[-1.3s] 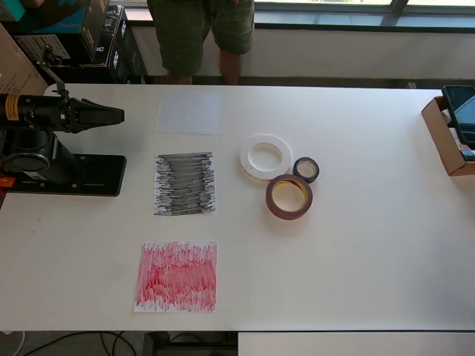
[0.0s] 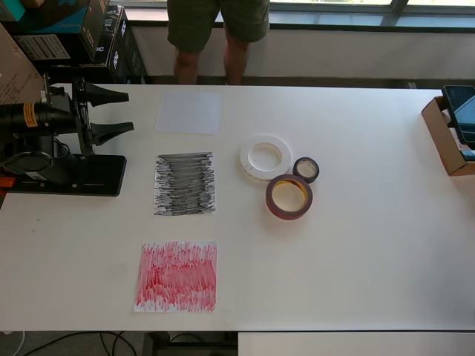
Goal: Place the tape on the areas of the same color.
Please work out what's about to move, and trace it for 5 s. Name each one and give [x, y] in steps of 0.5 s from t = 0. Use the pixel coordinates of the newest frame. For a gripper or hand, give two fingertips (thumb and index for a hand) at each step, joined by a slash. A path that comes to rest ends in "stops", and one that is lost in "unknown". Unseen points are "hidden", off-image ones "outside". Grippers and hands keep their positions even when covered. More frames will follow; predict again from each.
robot's right gripper: [128, 103]/[131, 119] [128, 102]/[131, 120] [128, 102]/[131, 120] [128, 102]/[131, 120] [128, 102]/[131, 120] [128, 102]/[131, 120] [115, 81]/[119, 100] outside/[27, 18] outside outside [213, 65]/[218, 77]

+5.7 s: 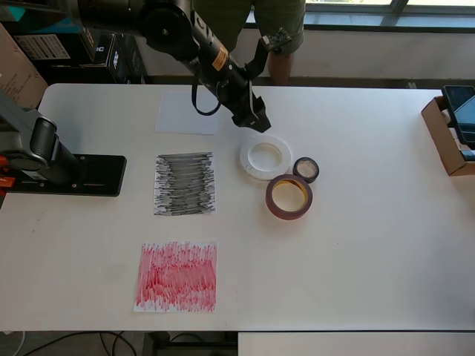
white tape roll: [266, 157] [266, 157] [266, 157] [266, 157] [266, 157] [262, 149] [253, 130] [244, 111] [207, 102] [195, 119] [197, 116]
robot's right gripper: [256, 109]/[264, 122] [256, 127]/[265, 138] [251, 136]/[259, 147] [245, 134]/[253, 144] [245, 141]/[252, 152] [245, 147]/[249, 152] [245, 147]/[249, 152] [233, 102]/[237, 105] [190, 81]/[195, 84] [178, 110]/[182, 113] [180, 103]/[185, 105]

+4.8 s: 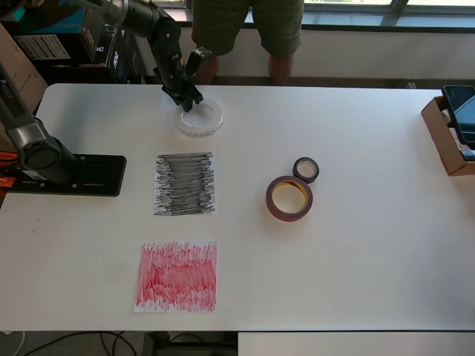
red tape roll: [289, 199] [289, 199] [289, 199] [289, 199] [289, 199] [289, 199] [289, 199] [289, 199] [289, 199] [292, 225] [293, 243]
hand on the left: outside outside outside outside [235, 9]/[229, 11] [255, 13]/[250, 15] [278, 19]/[273, 21] [286, 21]/[281, 24] outside outside outside
hand on the right: outside outside outside outside outside outside [371, 70]/[377, 77] [369, 80]/[375, 89] [332, 159]/[327, 163] [328, 216]/[315, 209] [376, 148]/[366, 140]
robot's right gripper: [182, 104]/[187, 107] [180, 102]/[184, 105] [172, 99]/[183, 103] [174, 90]/[186, 94] [186, 75]/[196, 82] [238, 78]/[246, 88] [296, 148]/[302, 162] [287, 172]/[293, 185] [275, 162]/[281, 174] [278, 175]/[283, 188] [277, 194]/[282, 208]

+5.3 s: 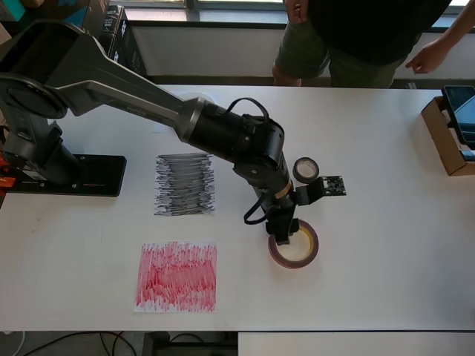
red tape roll: [293, 243] [294, 241] [305, 224] [327, 184] [327, 184] [320, 203] [305, 234] stops
small black tape roll: [306, 170] [306, 170] [305, 167] [303, 158] hidden hidden [303, 158] hidden hidden [303, 158] [303, 158]
hand on the left: [305, 19]/[298, 22] [302, 16]/[295, 19] outside [308, 14]/[301, 17] [305, 19]/[298, 22] [301, 2]/[295, 4] [301, 1]/[295, 3] [295, 16]/[289, 19] stops
hand on the right: [414, 70]/[406, 67] [357, 103]/[361, 114] [316, 175]/[314, 200] [349, 106]/[350, 120] [363, 77]/[370, 85] [338, 163]/[330, 183] [365, 129]/[374, 136] outside outside outside outside
robot's right gripper: [285, 210]/[288, 226] [293, 230]/[295, 248] [291, 205]/[297, 220] [302, 178]/[309, 192] [301, 166]/[309, 177] [306, 169]/[313, 181] [324, 193]/[330, 207] [302, 218]/[307, 234] [303, 195]/[309, 209] [291, 203]/[296, 217] [288, 210]/[291, 218]

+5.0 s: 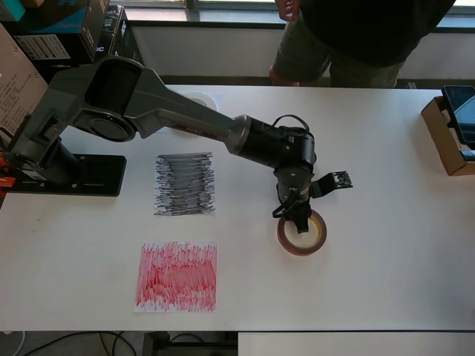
red tape roll: [302, 231] [297, 225] [278, 199] [224, 210] [178, 240] [175, 258] [185, 272] [182, 276] stops
hand on the left: [296, 19]/[290, 22] [296, 19]/[290, 22] [299, 18]/[293, 21] [297, 17]/[290, 20] [297, 16]/[291, 19] [299, 16]/[292, 19] [300, 16]/[293, 19] [300, 16]/[294, 19] [300, 16]/[293, 19] [299, 17]/[293, 20] [304, 38]/[301, 46]
robot's right gripper: [288, 210]/[291, 218] [291, 210]/[292, 214] [270, 168]/[272, 172] [217, 187]/[219, 191] [166, 218]/[167, 222] [184, 234]/[185, 239] [184, 246]/[185, 251] [180, 249]/[181, 258] [179, 247]/[182, 262] [205, 186]/[210, 200] [281, 121]/[288, 132]

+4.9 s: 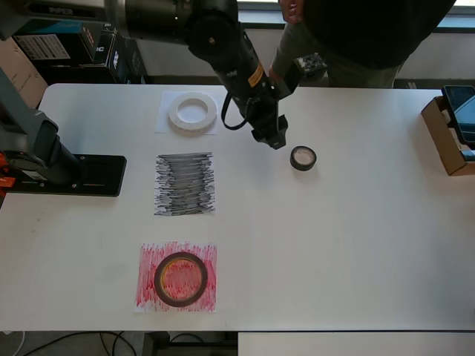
small black tape roll: [303, 158] [303, 158] [235, 159] [235, 159] [235, 159] [235, 159] [403, 222] [405, 223] [358, 195] [312, 166] [312, 166]
hand on the left: [300, 20]/[293, 23] [320, 108]/[335, 136] [296, 119]/[301, 136] [295, 47]/[292, 54] [276, 61]/[272, 67] [247, 133]/[246, 143] [331, 64]/[332, 72] [292, 6]/[289, 10] [292, 4]/[288, 7] [292, 3]/[288, 5] [287, 9]/[281, 12]
hand on the right: outside outside outside outside outside outside outside [412, 104]/[414, 117] [389, 89]/[394, 99] [365, 73]/[375, 81] outside
robot's right gripper: [270, 128]/[276, 140] [296, 114]/[303, 124] [291, 137]/[297, 146] [282, 136]/[289, 146] [233, 138]/[240, 147] [212, 157]/[218, 166] [240, 139]/[247, 148] [270, 138]/[277, 149] [320, 157]/[326, 169] [354, 169]/[361, 181] [307, 113]/[315, 123]

